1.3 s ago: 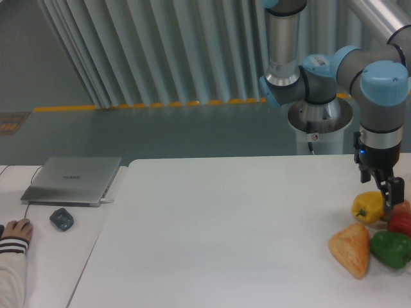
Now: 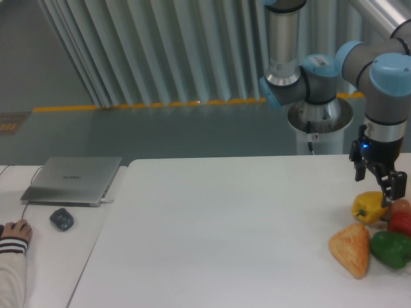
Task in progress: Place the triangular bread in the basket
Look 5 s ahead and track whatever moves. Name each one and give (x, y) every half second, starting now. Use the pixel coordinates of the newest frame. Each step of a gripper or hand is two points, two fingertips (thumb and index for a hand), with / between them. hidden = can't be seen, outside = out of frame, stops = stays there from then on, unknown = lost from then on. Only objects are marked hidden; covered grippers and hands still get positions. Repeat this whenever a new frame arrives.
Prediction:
black computer mouse: hidden (17, 234) (17, 234) (16, 236) (16, 240) (16, 244) (18, 241) stops
human hand: (3, 233)/(10, 223) (1, 257)/(6, 243) (2, 248)/(10, 239) (3, 225)/(13, 223) (2, 228)/(12, 226) (1, 230)/(10, 229) (2, 231)/(15, 227) stops
gripper: (386, 205)/(361, 182) (368, 219)/(338, 197) (357, 236)/(329, 214) (364, 246)/(338, 222) (372, 254)/(346, 231) (372, 253)/(350, 232) (359, 245)/(357, 243) (351, 240)/(350, 240) (376, 219)/(374, 218) outside outside

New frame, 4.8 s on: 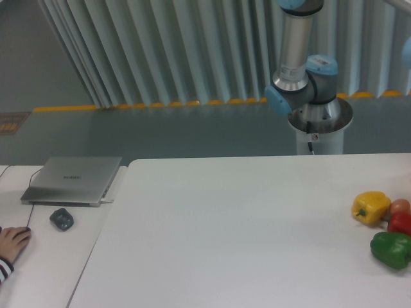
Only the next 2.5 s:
black computer mouse: (17, 240) (15, 238) (13, 239) (8, 250) (13, 243) (19, 235)
human hand: (2, 232)/(15, 227) (1, 230)/(12, 225) (0, 231)/(9, 227) (0, 243)/(8, 236) (1, 238)/(11, 229) (2, 233)/(13, 221)
gripper: outside outside outside outside outside outside/(402, 183)

